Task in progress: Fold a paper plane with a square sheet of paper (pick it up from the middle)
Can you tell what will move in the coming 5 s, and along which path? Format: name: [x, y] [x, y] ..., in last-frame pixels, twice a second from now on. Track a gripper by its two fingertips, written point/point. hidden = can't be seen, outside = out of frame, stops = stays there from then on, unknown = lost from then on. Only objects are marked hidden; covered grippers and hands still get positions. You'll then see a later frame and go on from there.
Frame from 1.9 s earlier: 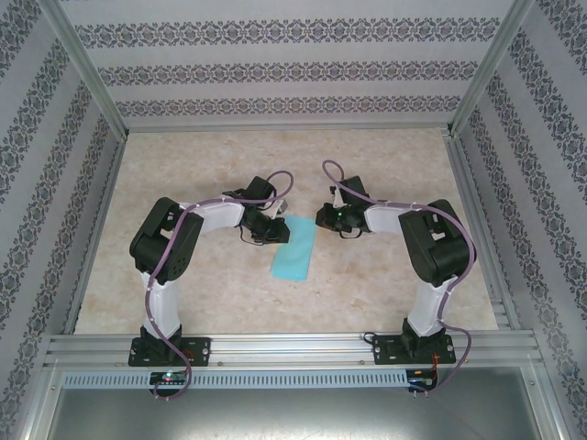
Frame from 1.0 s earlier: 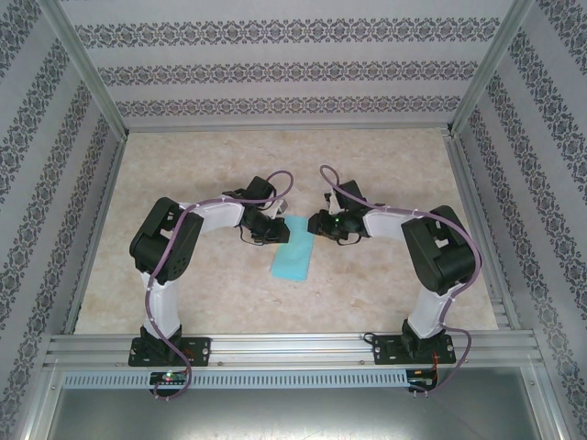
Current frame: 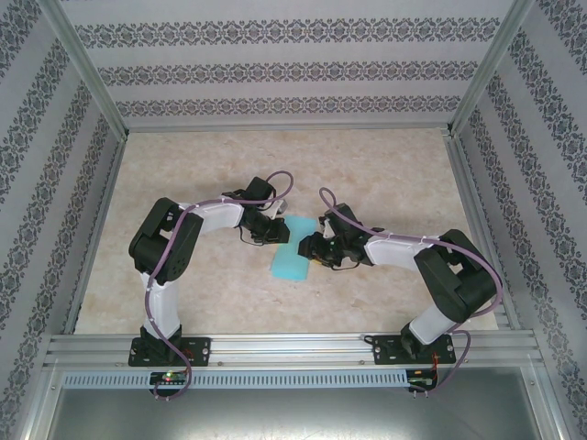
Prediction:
light blue paper: [294, 247] [294, 247] [294, 247] [293, 247] [292, 245] [291, 244] [291, 241] [292, 224] [293, 215] [292, 217] [291, 220]
robot's left gripper: [282, 245]/[286, 244] [282, 244]/[286, 244] [282, 244]/[286, 244] [282, 245]/[286, 245] [282, 245]/[286, 245] [283, 243]/[287, 243] [274, 242]/[287, 241] [261, 234]/[279, 229] [267, 238]/[278, 233] [271, 235]/[273, 234] [272, 238]/[273, 238]
robot's right gripper: [299, 253]/[309, 258] [301, 257]/[312, 262] [298, 254]/[309, 260] [298, 242]/[307, 249] [295, 235]/[303, 242] [298, 239]/[301, 241] [299, 235]/[299, 235] [302, 216]/[302, 216] [300, 204]/[300, 204] [299, 202]/[299, 202] [298, 212]/[298, 212]

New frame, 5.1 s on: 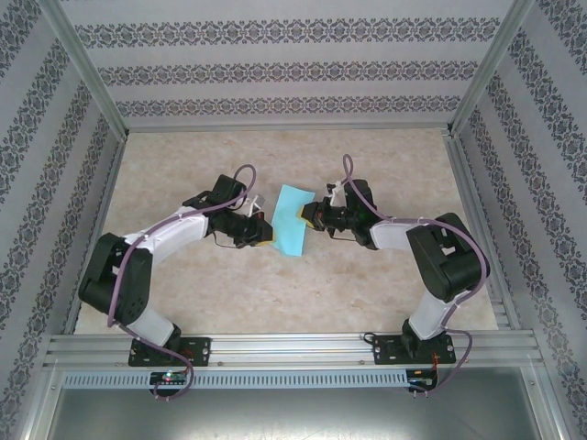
light blue paper: [291, 220] [296, 226] [301, 232] [304, 235] stops
robot's left gripper: [274, 240]/[275, 240] [283, 246]/[283, 245] [285, 249]/[286, 248] [289, 248]/[290, 248] [291, 246]/[291, 246] [299, 241]/[300, 241] [304, 242]/[304, 242] [303, 244]/[304, 244] [307, 238]/[307, 238] stops
robot's right gripper: [298, 215]/[298, 215] [303, 225]/[306, 228] [321, 226]/[332, 230] [315, 225]/[319, 227] [313, 232]/[315, 233] [313, 234]/[315, 235] [310, 232]/[312, 233] [320, 229]/[322, 230] stops

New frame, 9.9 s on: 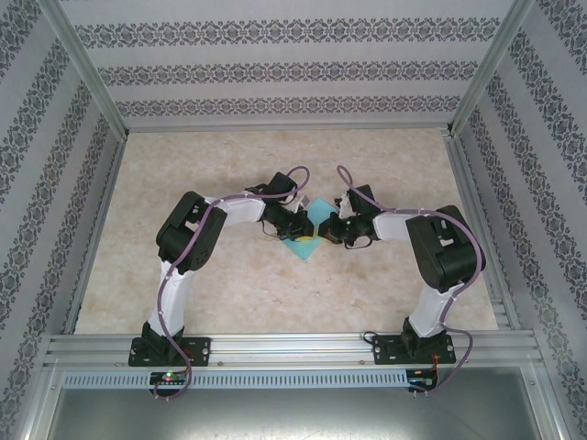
light blue paper: [310, 228] [309, 229] [308, 231] [305, 234] [304, 237] stops
robot's left gripper: [311, 239]/[314, 238] [310, 240]/[313, 239] [310, 249]/[313, 248] [307, 257]/[309, 256] [303, 264]/[305, 263] [300, 268]/[302, 268] [297, 272]/[299, 272] [298, 245]/[301, 244] [300, 245]/[302, 244] [296, 236]/[298, 236] [294, 231]/[296, 230]
robot's right gripper: [317, 235]/[317, 235] [317, 238]/[317, 238] [315, 239]/[315, 239] [313, 241]/[313, 241] stops

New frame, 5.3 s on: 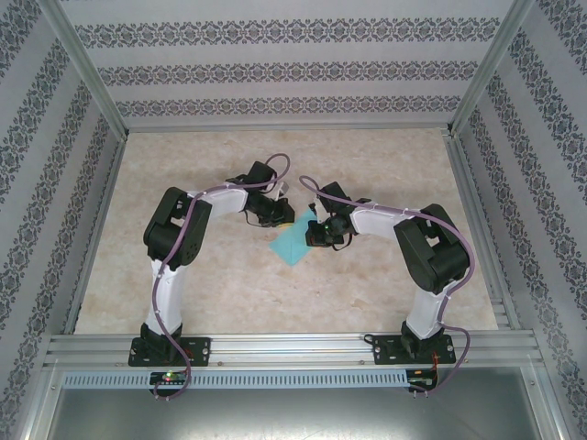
robot's left gripper: [291, 223]/[294, 222] [291, 216]/[294, 215] [302, 236]/[305, 235] [301, 238]/[304, 237] [302, 238]/[305, 238] [302, 239]/[305, 238] [300, 232]/[305, 231] [289, 238]/[297, 237] [286, 236]/[295, 235] [281, 239]/[293, 237] [281, 234]/[294, 227]
robot's right gripper: [310, 243]/[311, 243] [311, 243]/[311, 243] [312, 243]/[312, 243] [316, 245]/[316, 245] [323, 248]/[327, 248] [316, 234]/[323, 236] [311, 234]/[318, 237] [305, 237]/[313, 240] [301, 233]/[310, 237] [302, 240]/[308, 242] [301, 236]/[301, 236]

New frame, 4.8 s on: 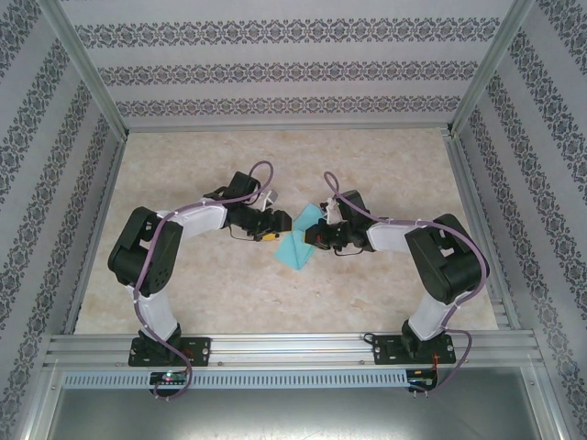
light blue paper: [300, 236] [302, 225] [303, 214] [303, 218] [303, 216] [302, 217] [303, 216] [304, 213] [306, 210] [305, 211] [305, 205]
robot's left gripper: [279, 235]/[292, 230] [287, 224]/[299, 216] [293, 217]/[302, 208] [295, 218]/[303, 210] [298, 218]/[305, 212] [298, 223]/[302, 220] [298, 223]/[299, 223] [300, 218]/[301, 217] [303, 214]/[305, 213] stops
robot's right gripper: [303, 240]/[304, 240] [300, 224]/[300, 224] [300, 217]/[300, 217] [304, 215]/[304, 215] [305, 216]/[305, 216] [305, 217]/[305, 217] [305, 218]/[308, 222] [312, 223]/[320, 233] [303, 215]/[308, 227] [306, 217]/[308, 225] [311, 218]/[311, 220]

